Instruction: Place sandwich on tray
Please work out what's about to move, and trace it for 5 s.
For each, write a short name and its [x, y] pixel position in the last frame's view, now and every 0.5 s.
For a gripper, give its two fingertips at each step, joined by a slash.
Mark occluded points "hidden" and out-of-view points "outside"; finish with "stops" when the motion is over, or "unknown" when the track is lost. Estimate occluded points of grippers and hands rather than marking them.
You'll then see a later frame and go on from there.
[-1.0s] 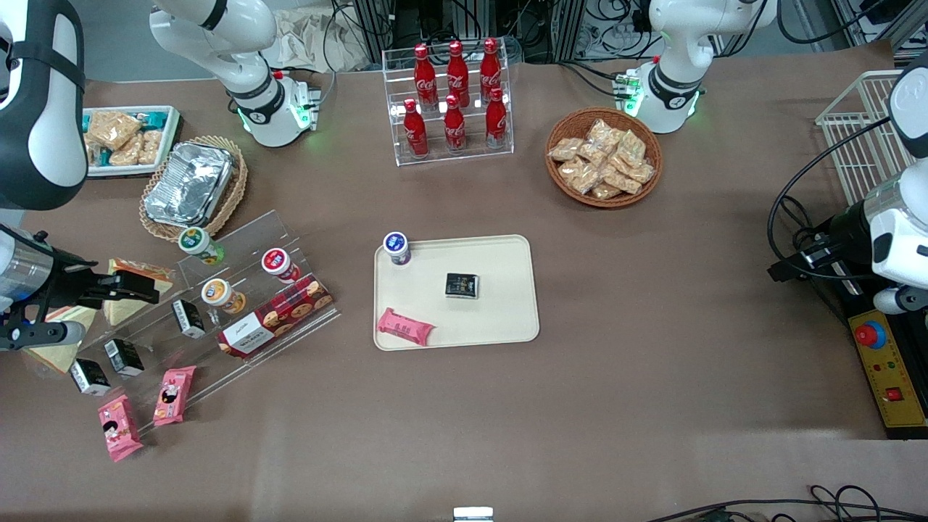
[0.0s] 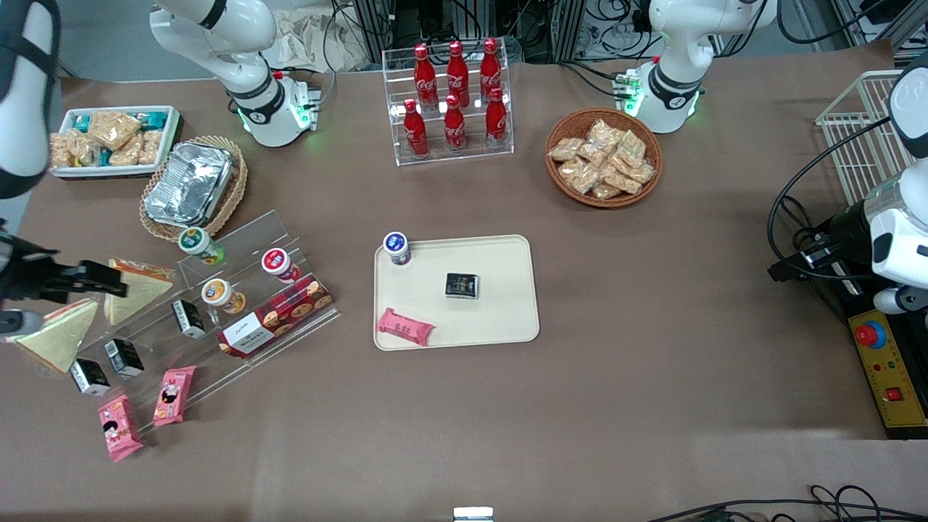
wrapped triangular sandwich: [57, 335] [57, 335] [57, 335] [57, 335] [57, 335] [50, 333] [41, 324] [100, 308] [247, 299] [428, 292] [483, 302]
gripper: [73, 298]/[127, 292] [7, 285]/[59, 285] [6, 287]/[53, 294] outside/[26, 324] [12, 322]/[51, 335] [39, 331]/[58, 338] [4, 323]/[17, 326] [71, 308]/[81, 307] [251, 279]/[260, 273] [412, 281]/[418, 273] [468, 297]/[471, 290]

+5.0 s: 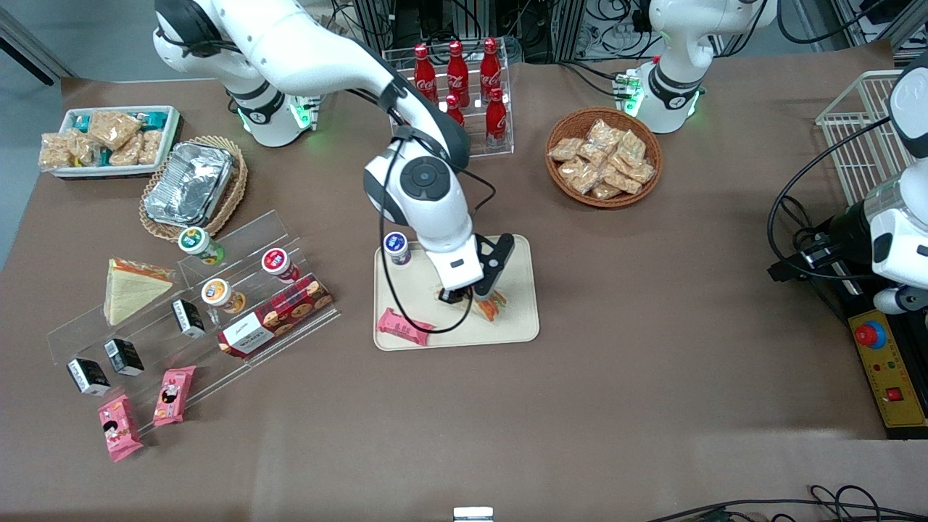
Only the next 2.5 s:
wrapped triangular sandwich: [483, 302] [482, 314] [483, 320] stops
gripper: [467, 296]/[471, 289] [474, 312]/[477, 305] [473, 318]/[480, 301] [450, 321]/[470, 292] [333, 303]/[377, 274] [191, 294]/[246, 278]

